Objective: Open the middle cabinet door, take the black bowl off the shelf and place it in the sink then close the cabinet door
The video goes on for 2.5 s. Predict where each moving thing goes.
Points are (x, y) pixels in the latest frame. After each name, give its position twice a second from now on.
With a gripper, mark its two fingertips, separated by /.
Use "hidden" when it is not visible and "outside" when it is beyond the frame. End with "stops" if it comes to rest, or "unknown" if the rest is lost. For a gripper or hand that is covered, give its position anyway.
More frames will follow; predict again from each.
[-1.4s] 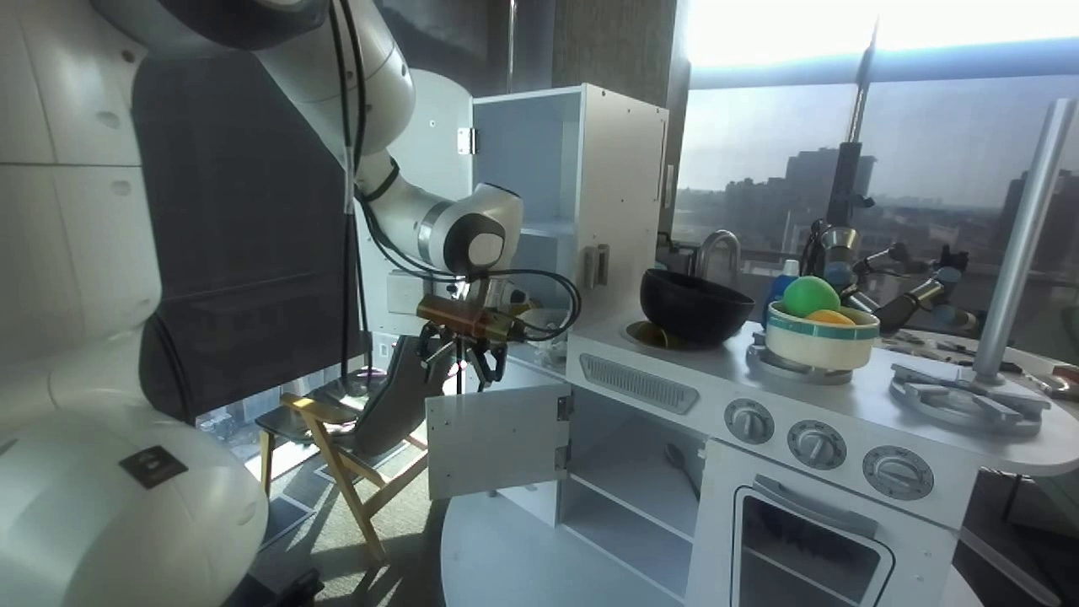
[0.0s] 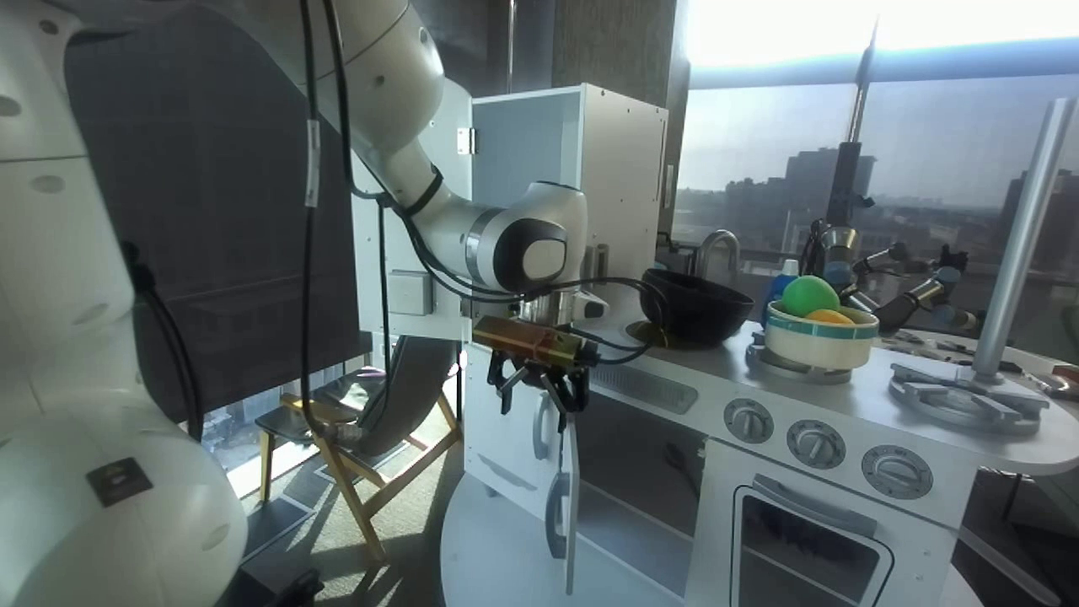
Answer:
white cabinet door with gray handle: (566, 482) (597, 481) (615, 477) (619, 475) (620, 474) (631, 467)
gripper: (559, 429)/(507, 414) (591, 432)/(538, 414) (620, 436)/(569, 418) (621, 439)/(567, 423) (629, 450)/(576, 433) (648, 452)/(598, 433)

